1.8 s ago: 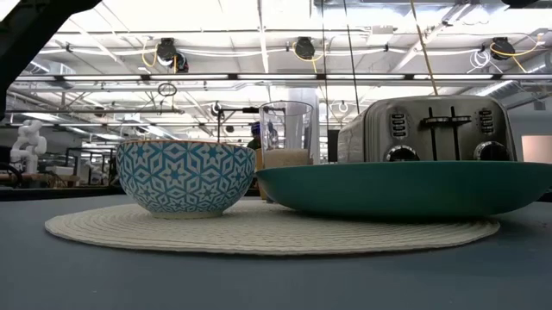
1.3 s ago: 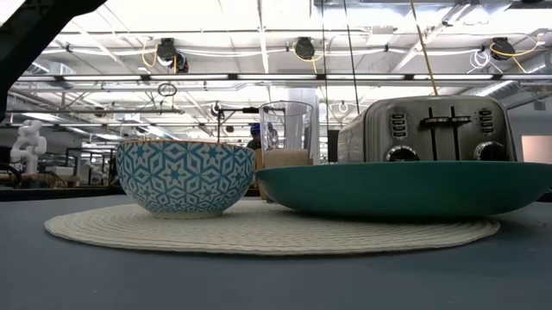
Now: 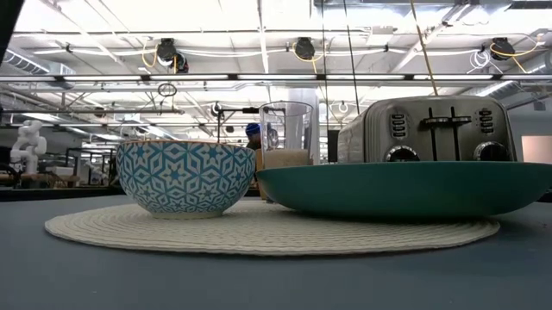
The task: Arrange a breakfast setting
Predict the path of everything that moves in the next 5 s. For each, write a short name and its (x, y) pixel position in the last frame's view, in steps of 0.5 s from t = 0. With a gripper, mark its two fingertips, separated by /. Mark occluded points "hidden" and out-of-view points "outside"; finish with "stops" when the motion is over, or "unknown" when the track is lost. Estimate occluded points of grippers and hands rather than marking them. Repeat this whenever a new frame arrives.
pink strawberry yogurt cereal box: hidden hidden (215, 2) (190, 37) (158, 82) (142, 100) (131, 112) (126, 118) stops
robot's left gripper: outside outside outside (156, 32)/(166, 24) (140, 92)/(153, 89) (124, 118)/(139, 117) (114, 130)/(130, 131) (113, 138)/(129, 138) (114, 139)/(130, 138) (108, 141)/(134, 140) (105, 141)/(136, 139)

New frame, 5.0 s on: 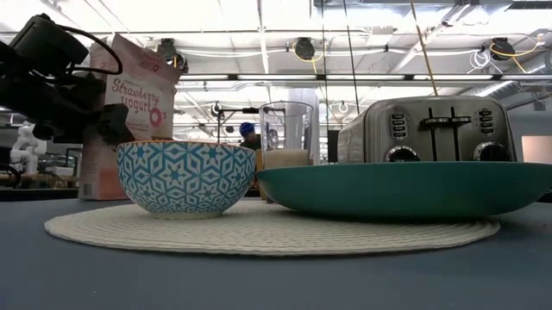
robot's left gripper: (105, 141)/(136, 139) (87, 138)/(118, 139) (83, 145)/(116, 140) (82, 154)/(117, 144) (74, 166)/(112, 152) (71, 172)/(107, 156) (92, 160)/(114, 136) (154, 81)/(151, 59) (163, 74)/(157, 54) (165, 80)/(162, 67) (154, 86)/(145, 72)

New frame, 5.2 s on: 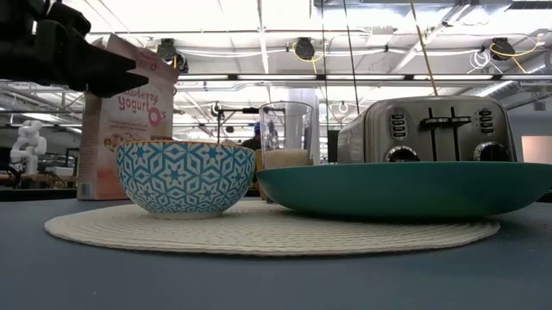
robot's right gripper: outside outside outside (387, 17)/(416, 12) (390, 83)/(417, 81) (382, 97)/(407, 100) (407, 104)/(434, 99) (410, 104)/(434, 100) (416, 104)/(433, 101) (421, 106)/(432, 103) (424, 105)/(429, 104)

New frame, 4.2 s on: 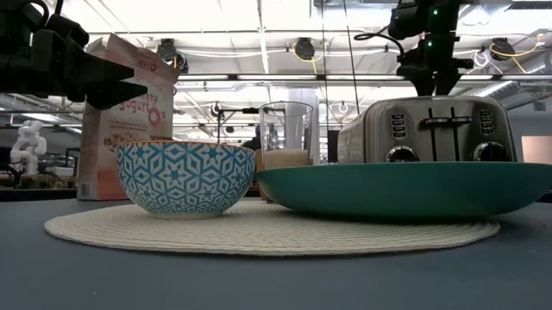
toasted bagel half: hidden hidden hidden hidden (436, 109) (432, 97) (413, 74) (390, 45) (369, 14) (347, 13) (350, 58)
robot's right gripper: (420, 106)/(434, 103) (422, 106)/(431, 104) (424, 105)/(429, 104) (424, 104)/(428, 103) (419, 95)/(423, 95) (415, 84)/(419, 83) (403, 58)/(407, 59) (376, 35)/(379, 40) (355, 2)/(357, 9) outside (304, 28)/(305, 38)

